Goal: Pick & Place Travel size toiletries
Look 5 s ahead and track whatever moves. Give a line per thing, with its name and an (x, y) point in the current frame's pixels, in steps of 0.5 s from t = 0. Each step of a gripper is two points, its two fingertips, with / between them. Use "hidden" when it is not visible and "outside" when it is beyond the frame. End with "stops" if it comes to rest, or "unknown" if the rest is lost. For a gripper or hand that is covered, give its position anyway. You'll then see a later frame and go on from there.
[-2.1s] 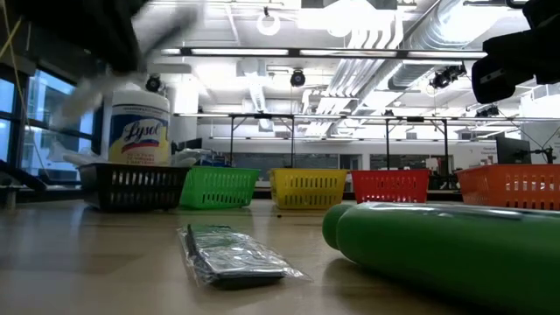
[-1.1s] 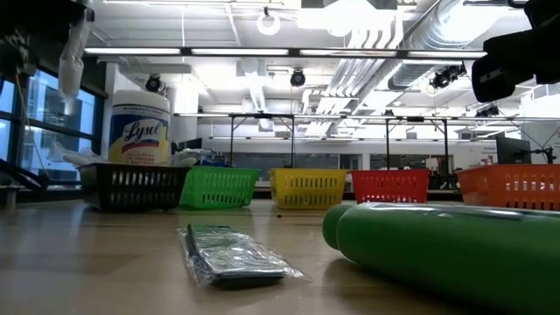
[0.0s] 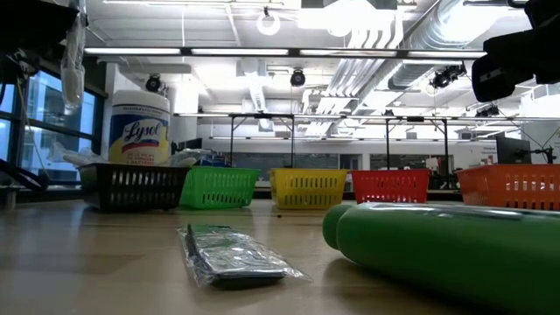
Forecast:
clear-wrapped white toiletry packet: (75, 45) (75, 45) (89, 7) (118, 42) (154, 112) (166, 140) (163, 151) (156, 159) (158, 162) (177, 162) (177, 162)
robot's left gripper: (81, 15)/(79, 13) (81, 15)/(79, 14) outside (125, 25)/(125, 25) (165, 104)/(164, 105) (175, 135)/(174, 136) (171, 146)/(171, 147) (165, 153)/(164, 154) (162, 157)/(158, 160) (173, 143)/(165, 150) (174, 123)/(167, 127)

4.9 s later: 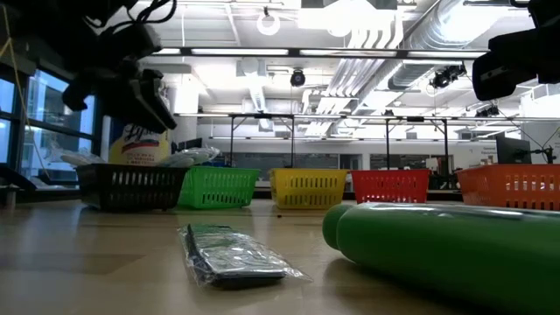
robot's left gripper: (175, 125)/(167, 131) (170, 100)/(161, 102) (176, 79)/(176, 79) (155, 112)/(155, 112) (123, 63)/(123, 63) (96, 42)/(96, 42) (115, 55)/(115, 55) (114, 61)/(114, 61) (137, 72)/(137, 72) (119, 77)/(119, 77) (105, 71)/(105, 71)
robot's right gripper: (493, 49)/(493, 49) (493, 49)/(493, 49) (493, 49)/(493, 49) (493, 49)/(493, 49) (498, 48)/(497, 48) (498, 48)/(498, 48) (497, 52)/(497, 52) (496, 49)/(495, 49) (497, 52)/(497, 52) (496, 54)/(496, 54) (475, 77)/(475, 77)

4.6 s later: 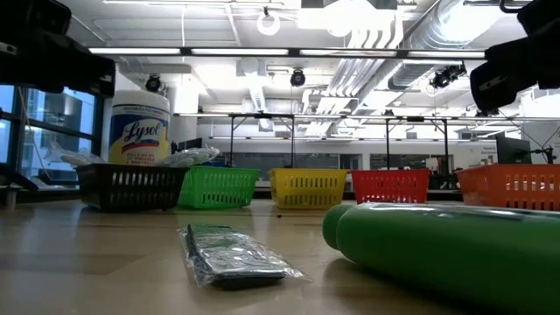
green bottle: (459, 250) (459, 250) (459, 250) (459, 250) (459, 250) (459, 250) (462, 246) (475, 226) (477, 221) stops
robot's right gripper: (492, 54)/(492, 54) (472, 71)/(471, 71) (463, 72)/(463, 72) (452, 61)/(452, 61) outside (333, 84)/(332, 85) (431, 227)/(431, 227) (391, 261)/(391, 261) (267, 182)/(267, 182) (176, 179)/(176, 179) (184, 234)/(184, 234)

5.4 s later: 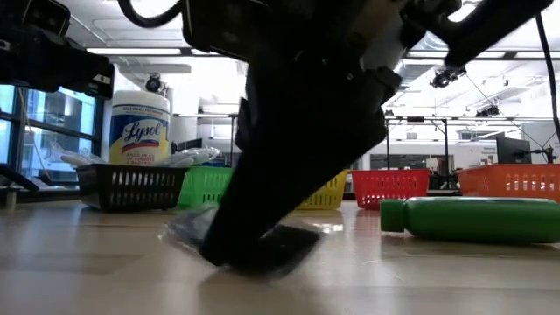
plastic-wrapped black comb: (242, 242) (250, 243) (256, 244) (257, 244) (257, 244) (256, 243) (247, 240) (248, 233) (248, 230) (255, 222) (252, 200)
robot's left gripper: (102, 72)/(102, 72) (102, 72)/(102, 72) (102, 72)/(102, 72) (102, 72)/(102, 72) (102, 72)/(102, 72) (102, 72)/(102, 72) (103, 84)/(103, 84) (103, 91)/(103, 91) stops
robot's right gripper: (219, 259)/(219, 259) (287, 291)/(286, 291) (330, 299)/(329, 299) (273, 155)/(273, 156) (265, 160)/(271, 186) (318, 263)/(306, 245) (339, 298)/(322, 270) (332, 290)/(325, 277) (323, 277)/(318, 264) (303, 244)/(299, 233) (301, 219)/(297, 210)

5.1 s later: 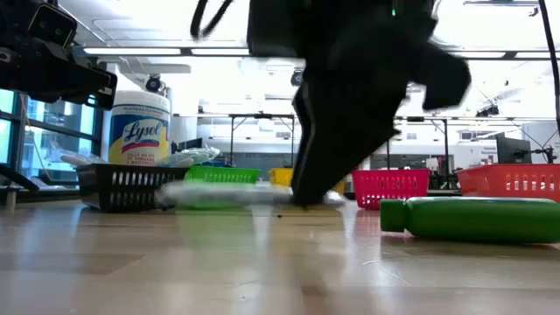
plastic-wrapped black comb: (251, 195) (263, 65) hidden (418, 1) (431, 7) (442, 16) (444, 21) (442, 25) (442, 25) (439, 23) (424, 21)
robot's right gripper: (303, 212)/(299, 204) (303, 85)/(300, 90) (358, 2)/(352, 17) outside (435, 4)/(423, 18) (451, 14)/(439, 27) (458, 35)/(446, 46) (455, 42)/(444, 53) (457, 41)/(444, 53) (453, 44)/(442, 55) (440, 37)/(432, 48)

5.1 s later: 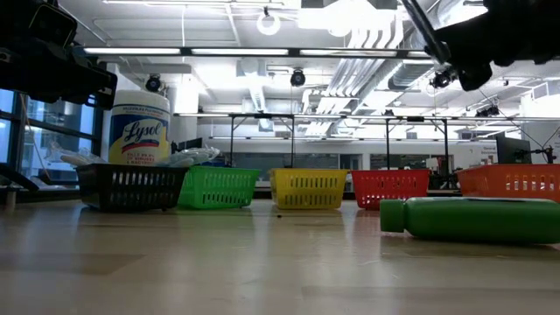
plastic-wrapped black comb: (421, 21) (394, 72) (386, 100) (387, 117) (392, 129) (396, 141) (393, 160) (393, 184) (391, 188) (395, 192) (395, 192)
robot's right gripper: (434, 37)/(427, 48) (407, 78)/(406, 84) (402, 105)/(401, 106) (409, 121)/(405, 118) (416, 131)/(409, 127) (424, 135)/(412, 131) (415, 152)/(401, 148) (410, 179)/(395, 176) (409, 183)/(394, 180) (419, 185)/(394, 180) (355, 107)/(346, 104)

